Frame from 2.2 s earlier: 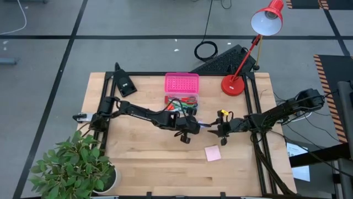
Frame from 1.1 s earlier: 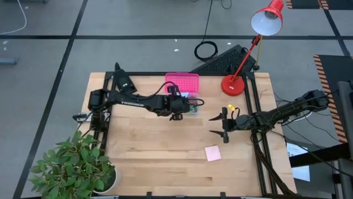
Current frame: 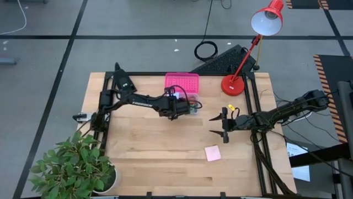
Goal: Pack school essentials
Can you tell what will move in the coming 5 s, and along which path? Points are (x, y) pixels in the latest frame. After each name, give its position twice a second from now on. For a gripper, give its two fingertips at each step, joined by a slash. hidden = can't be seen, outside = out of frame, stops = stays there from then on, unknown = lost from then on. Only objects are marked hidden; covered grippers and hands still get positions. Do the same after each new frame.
robot's left gripper: (173, 98)/(173, 99) (174, 103)/(175, 108) (175, 101)/(176, 111) (185, 115)/(185, 123) (196, 139)/(196, 146) (199, 151)/(199, 153) (203, 150)/(203, 151) (208, 150)/(208, 150) (205, 153)/(204, 155) (204, 152)/(202, 157) (205, 153)/(202, 158)
robot's right gripper: (209, 130)/(209, 121) (209, 130)/(209, 121) (209, 130)/(209, 121) (213, 142)/(212, 133) (215, 164)/(213, 153) (216, 169)/(215, 158) (223, 168)/(221, 158) (223, 167)/(222, 157) (216, 166)/(216, 156) (215, 166)/(215, 156) (218, 160)/(220, 150)

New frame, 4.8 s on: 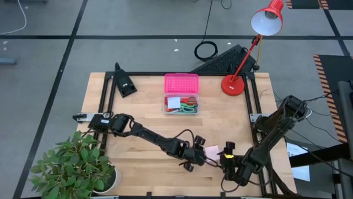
robot's left gripper: (204, 152)/(202, 156) (205, 157)/(203, 161) (208, 156)/(207, 160) (207, 146)/(207, 151) (205, 152)/(204, 157) (201, 156)/(200, 160) (196, 143)/(195, 148) (195, 142)/(194, 147) (200, 146)/(199, 151) (202, 141)/(201, 146) (203, 143)/(202, 148)
robot's right gripper: (216, 165)/(217, 155) (220, 157)/(222, 147) (219, 155)/(222, 147) (214, 161)/(215, 152) (211, 164)/(212, 154) (213, 157)/(214, 148) (215, 156)/(216, 147) (217, 160)/(216, 151) (216, 155)/(213, 148) (215, 153)/(212, 147) (215, 151)/(212, 147)

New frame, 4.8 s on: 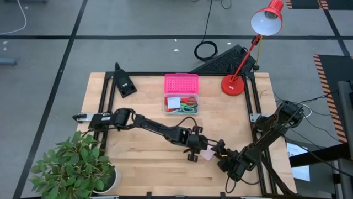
pink sticky note pad: (207, 152) (207, 151) (206, 151) (205, 151) (204, 151) (203, 151) (203, 150) (202, 150) (202, 149) (202, 148) (200, 143)
robot's left gripper: (203, 143)/(202, 148) (202, 143)/(201, 148) (201, 143)/(200, 147) (202, 143)/(201, 148) (196, 144)/(195, 148) (195, 143)/(194, 147) (195, 143)/(194, 147) (194, 143)/(193, 148) (197, 146)/(196, 154) (201, 142)/(200, 151) (200, 146)/(200, 147)

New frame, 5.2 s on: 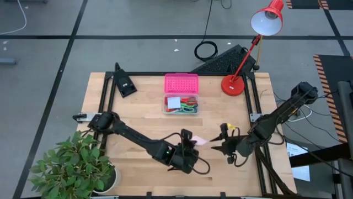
pink sticky note pad: (199, 141) (182, 119) (175, 104) (173, 104) stops
robot's left gripper: (197, 141)/(197, 142) (178, 114)/(178, 115) (174, 101)/(175, 102) (175, 104)/(175, 104) (173, 101)/(173, 102) (174, 102)/(174, 104) (174, 104)/(175, 110) (173, 105)/(173, 112) (173, 101)/(174, 107) (172, 104)/(173, 108) (160, 103)/(160, 107)
robot's right gripper: (211, 147)/(210, 142) (213, 143)/(213, 132) (213, 143)/(213, 132) (213, 143)/(213, 132) (213, 143)/(213, 132) (213, 143)/(213, 132) (213, 143)/(213, 132) (213, 143)/(213, 132) (213, 143)/(213, 132) (212, 133)/(213, 129) (208, 120)/(208, 120)

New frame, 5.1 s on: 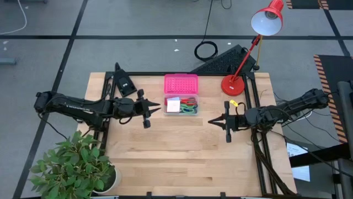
robot's left gripper: (161, 105)/(161, 108) (160, 109)/(160, 109) (157, 108)/(157, 108) (157, 108)/(157, 108) (157, 109)/(157, 109) (157, 109)/(157, 109) (157, 109)/(157, 109) (157, 112)/(157, 112) (150, 114)/(150, 114) (147, 115)/(147, 115) (144, 119)/(144, 119)
robot's right gripper: (208, 121)/(208, 121) (214, 118)/(214, 118) (214, 117)/(214, 117) (214, 118)/(214, 118) (215, 120)/(215, 120) (219, 118)/(219, 118) (222, 119)/(222, 119) stops

